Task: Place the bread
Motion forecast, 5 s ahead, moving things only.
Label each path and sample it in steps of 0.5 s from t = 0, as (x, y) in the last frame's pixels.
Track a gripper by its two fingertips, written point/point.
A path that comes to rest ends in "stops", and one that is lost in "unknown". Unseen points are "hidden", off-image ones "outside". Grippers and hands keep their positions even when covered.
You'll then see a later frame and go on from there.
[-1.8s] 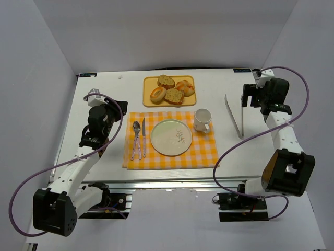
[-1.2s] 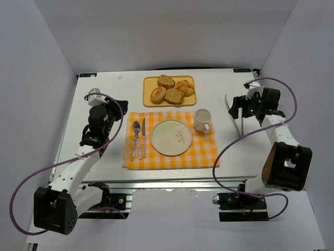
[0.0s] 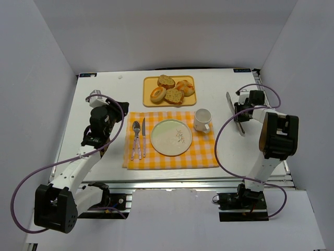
metal tongs: (235, 113) (212, 91) (189, 88) (178, 96) (177, 97) (176, 103) (175, 101) (176, 101) (186, 130) (186, 136) (189, 115)
bagel: (158, 94) (158, 94) (158, 94) (158, 94) (158, 94) (158, 94) (158, 94) (159, 97) (166, 128) (167, 130) (167, 130)
robot's right gripper: (235, 119)/(237, 119) (221, 90)/(224, 88) (195, 91)/(198, 86) (182, 100)/(182, 93) (181, 99)/(180, 91) (180, 103)/(179, 95) (179, 98)/(178, 92) (180, 100)/(180, 96) (193, 129)/(192, 125) (195, 136)/(193, 127) (192, 125)/(192, 119)

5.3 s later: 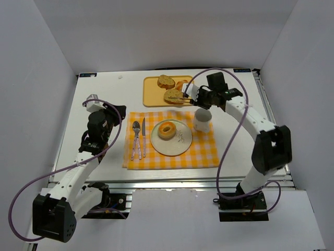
metal tongs: (190, 100) (191, 96) (187, 97) (186, 99) (186, 100) (185, 99) (184, 103) (184, 119) (186, 131) (188, 128) (203, 112)
seeded bread slice: (174, 96) (174, 96) (174, 96) (174, 96) (174, 96) (173, 95) (169, 98) (167, 114) (169, 127) stops
robot's right gripper: (196, 104)/(197, 100) (194, 99)/(195, 94) (190, 103)/(191, 97) (192, 105)/(193, 99) (191, 105)/(192, 100) (192, 103)/(192, 100) (190, 97)/(190, 94) (196, 129)/(197, 125) (196, 133)/(196, 129) (196, 134)/(196, 127) (215, 104)/(216, 102)

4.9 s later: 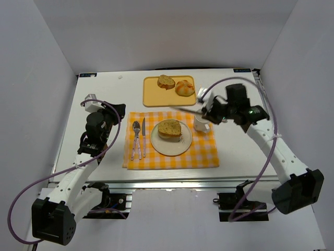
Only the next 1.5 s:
metal tongs: (195, 112) (242, 112) (239, 120) (235, 123)
robot's left gripper: (121, 106)/(124, 104) (126, 106)/(128, 105) (126, 106)/(131, 103) (131, 106)/(137, 103)
robot's right gripper: (202, 116)/(203, 114) (242, 116)/(245, 116) (234, 130)/(246, 130) (240, 110)/(255, 108)

